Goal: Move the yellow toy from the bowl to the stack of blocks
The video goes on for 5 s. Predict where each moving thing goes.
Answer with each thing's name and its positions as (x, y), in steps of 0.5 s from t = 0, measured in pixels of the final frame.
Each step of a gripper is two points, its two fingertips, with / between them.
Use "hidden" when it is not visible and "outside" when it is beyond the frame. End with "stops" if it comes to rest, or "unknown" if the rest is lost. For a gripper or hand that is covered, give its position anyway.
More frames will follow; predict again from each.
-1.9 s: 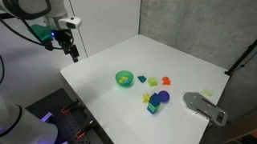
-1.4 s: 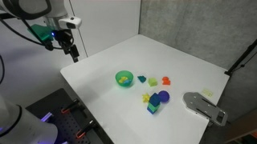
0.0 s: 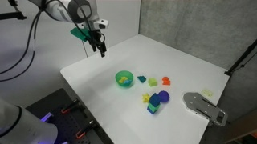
gripper: (103, 57)/(96, 52) (113, 63)/(106, 58) (123, 64)/(114, 61) (124, 63)/(116, 60) (127, 69)/(118, 66) (129, 75)/(120, 73) (129, 78)/(120, 77) (132, 79)/(122, 79) (133, 80)/(123, 81) (133, 82)/(124, 82) (131, 82)/(128, 82)

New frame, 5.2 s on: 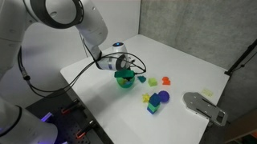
yellow toy: (124, 81) (124, 81) (124, 81) (122, 80) (122, 80) (124, 81) (125, 78) (127, 74) (129, 71) (133, 71) (140, 74)
green bowl: (125, 80) (125, 80) (125, 80) (123, 79) (124, 80) (126, 80) (127, 78) (128, 76) (128, 73) stops
gripper: (130, 81)/(129, 81) (130, 79)/(126, 79) (129, 79)/(120, 78) (128, 81)/(118, 80) (129, 82)/(121, 81) (127, 81)/(123, 80) (126, 78)/(123, 77) (128, 73)/(125, 72) (130, 69)/(127, 68) (134, 70)/(131, 69) (141, 72)/(138, 71)

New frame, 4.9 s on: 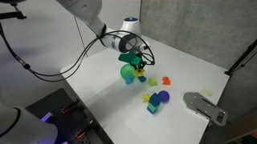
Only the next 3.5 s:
yellow toy: (138, 73) (151, 79) (155, 87) (158, 96) (155, 97) stops
gripper: (140, 72)/(136, 71) (152, 78)/(148, 76) (162, 88)/(158, 86) (161, 95)/(157, 93) (157, 96)/(154, 94) (158, 98)/(153, 95) (161, 95)/(149, 88) (153, 82)/(142, 75)

